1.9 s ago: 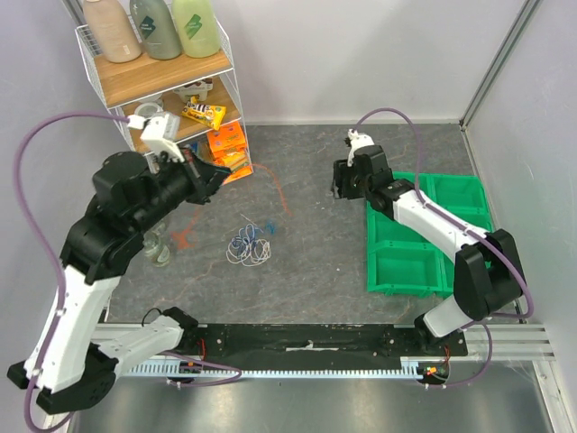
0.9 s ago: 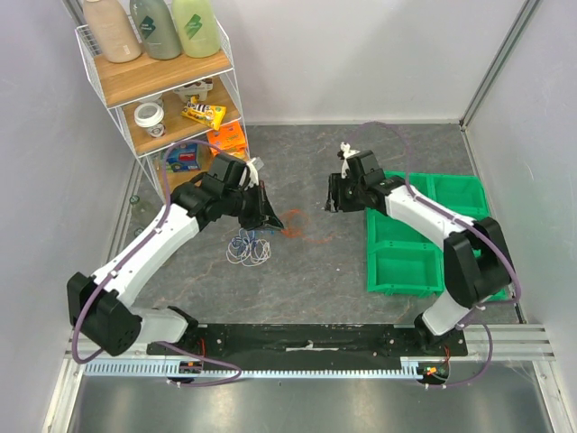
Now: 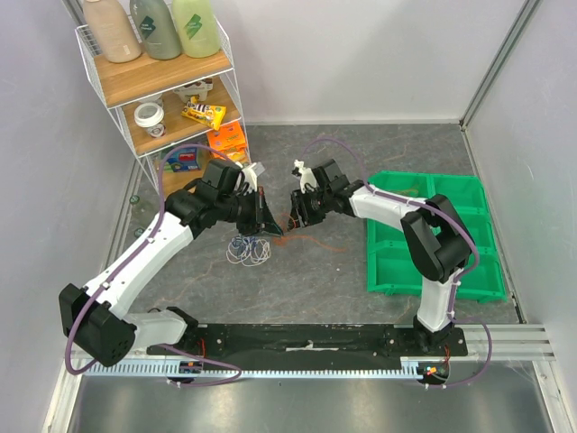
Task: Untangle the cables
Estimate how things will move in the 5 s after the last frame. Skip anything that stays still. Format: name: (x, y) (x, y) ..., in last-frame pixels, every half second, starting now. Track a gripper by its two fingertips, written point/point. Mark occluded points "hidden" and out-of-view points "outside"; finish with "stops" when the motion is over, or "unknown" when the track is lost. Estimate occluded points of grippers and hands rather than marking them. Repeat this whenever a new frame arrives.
orange cable: (300, 237) (302, 249) (304, 252) (303, 253) (302, 255) (302, 250) (299, 219) (289, 197) (299, 217) (324, 236) (329, 248)
robot's left gripper: (282, 233)/(282, 233) (283, 247)/(283, 247) (284, 249)/(284, 249) (284, 250)/(284, 250) (284, 250)/(284, 250) (284, 250)/(284, 250) (247, 251)/(247, 251) (183, 236)/(183, 236) (225, 220)/(225, 220) (304, 221)/(304, 221) (310, 228)/(310, 228)
robot's right gripper: (288, 229)/(296, 227) (286, 220)/(296, 216) (290, 251)/(297, 248) (288, 249)/(291, 247) (285, 256)/(289, 253) (281, 254)/(284, 252) (335, 186)/(335, 186) (411, 156)/(411, 156) (398, 151)/(398, 151) (336, 213)/(336, 213) (332, 226)/(332, 226)

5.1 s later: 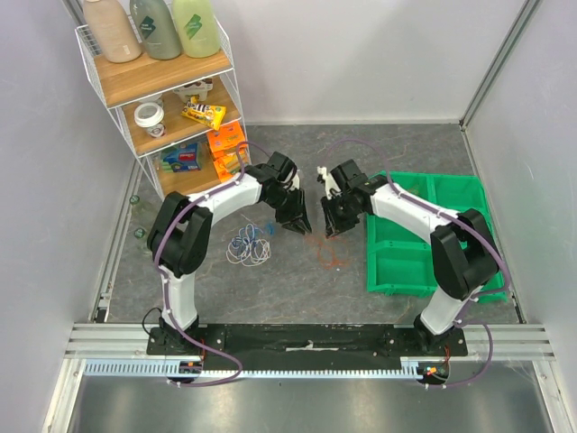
orange cable: (328, 252) (334, 252) (339, 249) (340, 245) (334, 242) (332, 222) (342, 177) (394, 165) (410, 144) (372, 126) (350, 124)
robot's left gripper: (305, 233)/(310, 231) (282, 226)/(302, 223) (247, 231)/(267, 233) stops
robot's right gripper: (327, 236)/(331, 234) (316, 241)/(337, 228) (318, 248)/(341, 232) (324, 238)/(350, 226) (325, 246)/(346, 239) (323, 239)/(323, 239) (355, 157)/(355, 157) (410, 151)/(410, 151) (432, 103)/(432, 103) (366, 91)/(366, 91) (364, 78)/(364, 78)

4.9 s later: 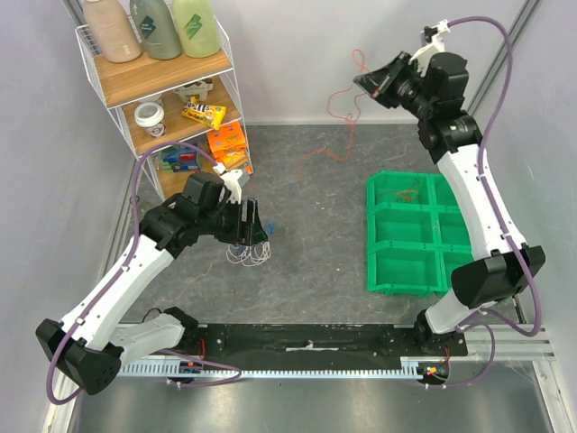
orange cable: (342, 121) (419, 149) (407, 160) (417, 119) (404, 168) (405, 187) (407, 200) (406, 195) (401, 193) stops
robot's right gripper: (358, 79)/(358, 79) (414, 115)/(414, 115) (414, 138)/(414, 138) (431, 75)/(431, 75) (417, 130)/(417, 130) (421, 165)/(421, 165) (399, 200)/(399, 200) (395, 193)/(413, 197) (425, 184)/(447, 193) (401, 200)/(408, 203) (397, 190)/(415, 193)

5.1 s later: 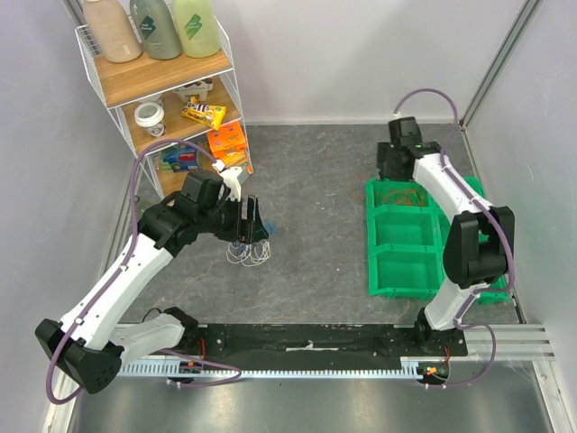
robot's right gripper: (382, 179)/(406, 180) (348, 186)/(361, 181) (344, 192)/(352, 190) (358, 183)/(358, 183) (392, 184)/(396, 184) (361, 181)/(373, 178) (371, 183)/(376, 181) (379, 177)/(379, 177) (368, 183)/(382, 181) (342, 186)/(356, 186) (351, 188)/(351, 188)

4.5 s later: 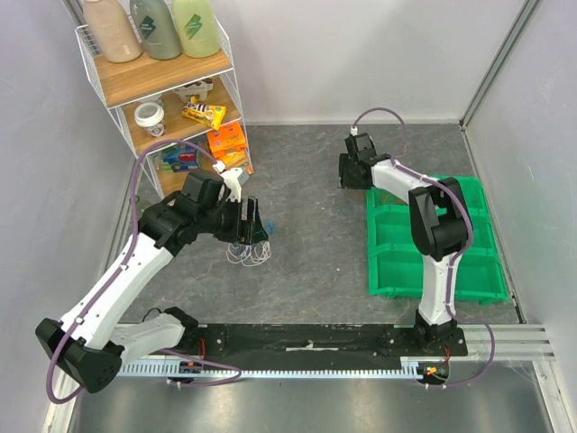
light blue cable: (264, 231) (264, 231) (264, 231) (264, 231) (264, 231) (264, 231) (264, 231) (277, 218) (325, 168) (379, 155) (431, 232)
robot's left gripper: (245, 233)/(267, 236) (245, 232)/(267, 236) (246, 233)/(267, 236) (235, 232)/(263, 230) (223, 236)/(248, 226) (228, 243)/(250, 234) (240, 232)/(258, 224) (246, 226)/(254, 222) (248, 227)/(248, 227) (245, 229)/(245, 229) (247, 212)/(247, 212)
robot's right gripper: (342, 186)/(356, 187) (352, 188)/(352, 188) (404, 190)/(404, 190) (395, 186)/(408, 191) (301, 206)/(326, 198) (273, 236)/(289, 234) (268, 227)/(282, 225) (279, 220)/(279, 220) (296, 161)/(296, 161) (410, 130)/(410, 130) (441, 211)/(441, 211)

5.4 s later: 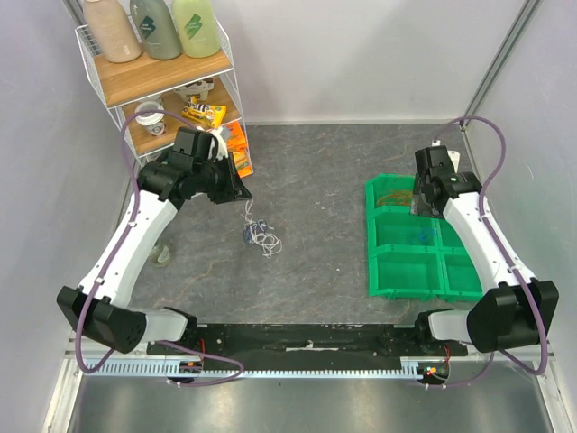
white cable: (261, 234) (259, 227) (261, 222) (262, 203) (263, 185) (268, 175) (319, 184) (397, 217) (394, 258) (395, 235) (418, 261)
dark blue and white cable bundle: (258, 234) (259, 234) (262, 246) (270, 243) (278, 241) (284, 241) stops
robot's left gripper: (250, 196)/(250, 196) (256, 191)/(256, 191) (256, 170)/(256, 170) (260, 157)/(260, 156) (213, 212)/(237, 203) (257, 230)/(275, 227) (260, 230)/(277, 226) (263, 233)/(281, 229) (265, 234)/(283, 229) (264, 238)/(282, 233) (265, 239)/(283, 234)
robot's right gripper: (421, 213)/(443, 216) (294, 225)/(315, 211) (255, 218)/(273, 199) (243, 185)/(243, 185) (248, 137)/(248, 137) (241, 107)/(241, 107) (321, 90)/(321, 90) (429, 154)/(429, 154) (424, 216)/(424, 216) (433, 174)/(433, 174) (437, 208)/(437, 208)

